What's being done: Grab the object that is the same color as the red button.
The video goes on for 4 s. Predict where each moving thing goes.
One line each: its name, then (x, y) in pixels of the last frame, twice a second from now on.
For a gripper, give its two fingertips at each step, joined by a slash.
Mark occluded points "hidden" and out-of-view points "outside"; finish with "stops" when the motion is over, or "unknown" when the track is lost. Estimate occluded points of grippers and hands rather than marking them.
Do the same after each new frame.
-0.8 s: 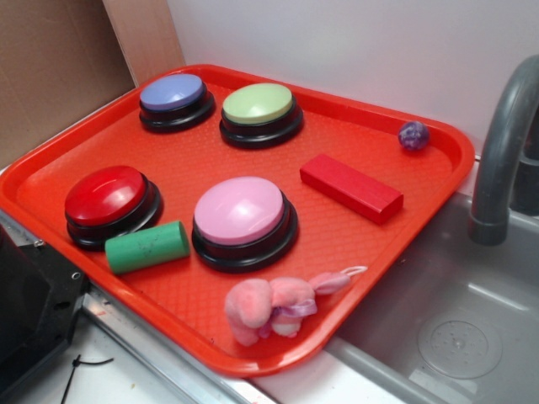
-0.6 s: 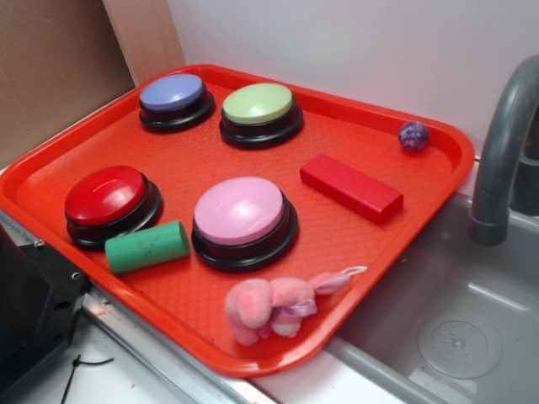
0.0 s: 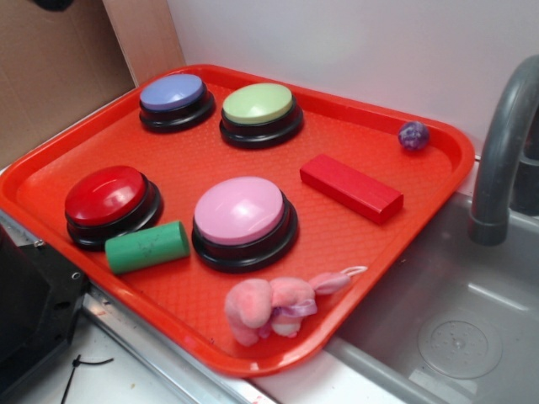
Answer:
red rectangular block: (351, 188) (351, 188) (351, 188) (351, 188) (351, 188) (350, 190) (348, 192) (321, 160) (275, 104)
robot's right gripper: outside outside/(164, 12) (287, 24)/(268, 68) (344, 93)/(315, 134) (366, 145)/(341, 190) (368, 174)/(344, 219) (366, 186)/(348, 221) (342, 180)/(329, 214) (284, 90)/(282, 121)

